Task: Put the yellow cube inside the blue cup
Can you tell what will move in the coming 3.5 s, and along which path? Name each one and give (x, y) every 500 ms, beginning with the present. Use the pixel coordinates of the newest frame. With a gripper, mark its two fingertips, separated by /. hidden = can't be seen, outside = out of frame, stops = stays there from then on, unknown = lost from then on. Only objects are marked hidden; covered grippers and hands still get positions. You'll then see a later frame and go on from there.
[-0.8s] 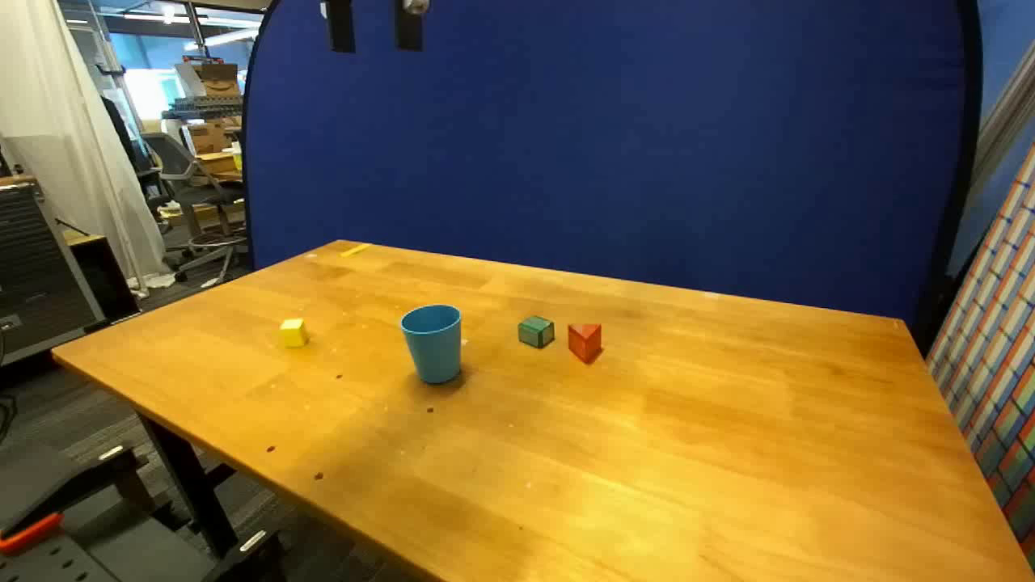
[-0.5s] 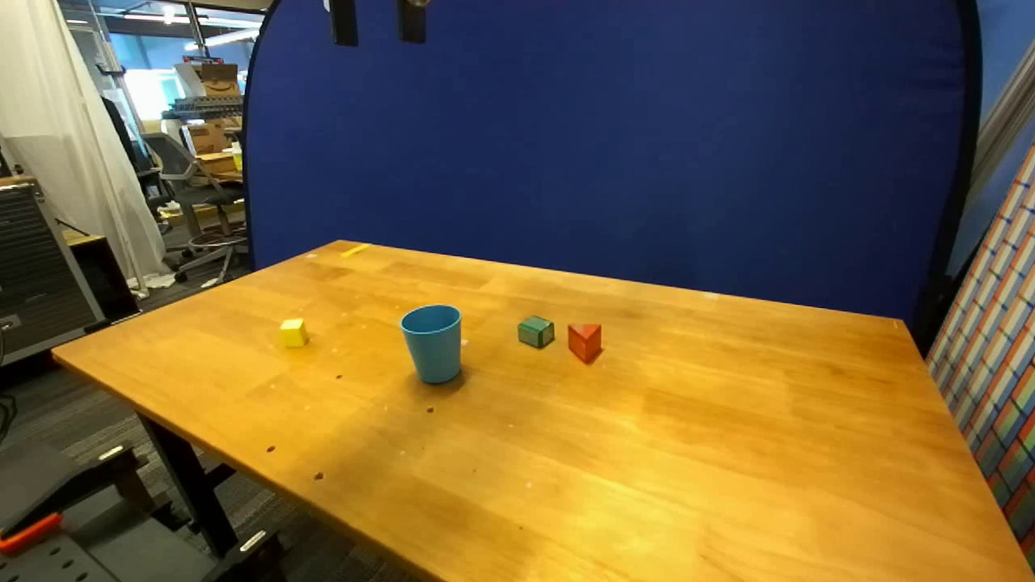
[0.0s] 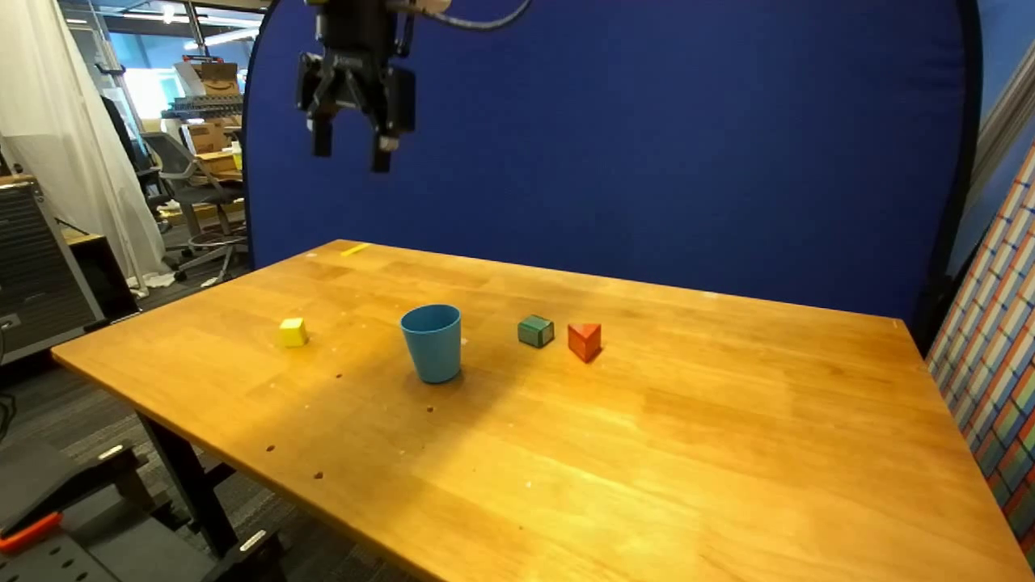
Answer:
yellow cube: (293, 333) (293, 333) (293, 333) (293, 333) (356, 300) (435, 259) (459, 260) (456, 281)
gripper: (380, 173)/(325, 159) (297, 280)/(240, 259) (280, 327)/(221, 312) (312, 330)/(257, 327) (326, 332)/(305, 331) (439, 267)/(421, 266) (487, 272)/(472, 270) (465, 301)/(453, 297)

